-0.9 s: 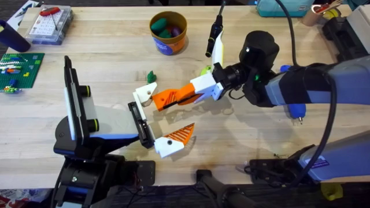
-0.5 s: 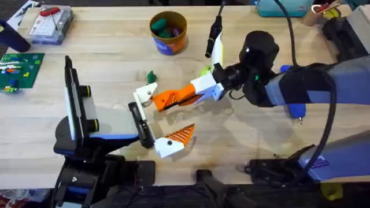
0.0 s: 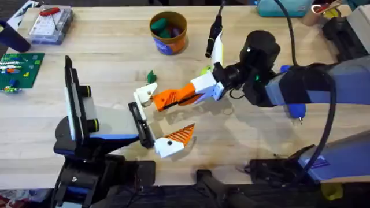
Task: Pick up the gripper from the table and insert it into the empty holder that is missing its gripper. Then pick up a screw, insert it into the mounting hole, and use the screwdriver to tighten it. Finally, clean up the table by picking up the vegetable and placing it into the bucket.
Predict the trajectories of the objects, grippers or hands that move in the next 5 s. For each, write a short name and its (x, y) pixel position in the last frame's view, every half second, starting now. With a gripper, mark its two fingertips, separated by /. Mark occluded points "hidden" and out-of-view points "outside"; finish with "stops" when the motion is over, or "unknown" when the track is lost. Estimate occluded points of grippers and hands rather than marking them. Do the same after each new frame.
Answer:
orange ribbed gripper finger: (166, 99) (166, 98) (165, 96) (162, 95) (160, 96) (158, 95) stops
left gripper: (194, 123)/(156, 84) (194, 123)/(156, 84) (194, 123)/(156, 84) (194, 122)/(156, 84) (194, 122)/(156, 84) (194, 122)/(156, 83) (194, 120)/(164, 85) (193, 119)/(172, 86) (193, 119)/(176, 88) stops
right gripper: (173, 96)/(173, 102) (172, 95)/(172, 101) (171, 93)/(171, 99) (168, 94)/(168, 99) (163, 95)/(164, 101) (161, 94)/(161, 99) (160, 92)/(160, 97) stops

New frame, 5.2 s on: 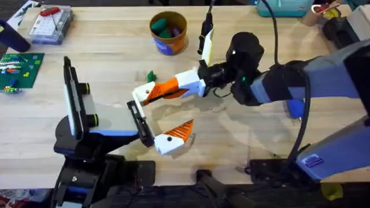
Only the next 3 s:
right gripper: (159, 91)/(159, 96) (159, 90)/(159, 96) (158, 86)/(160, 97) (164, 78)/(170, 93) (184, 65)/(191, 82) (205, 78)/(212, 87) (225, 90)/(232, 91)

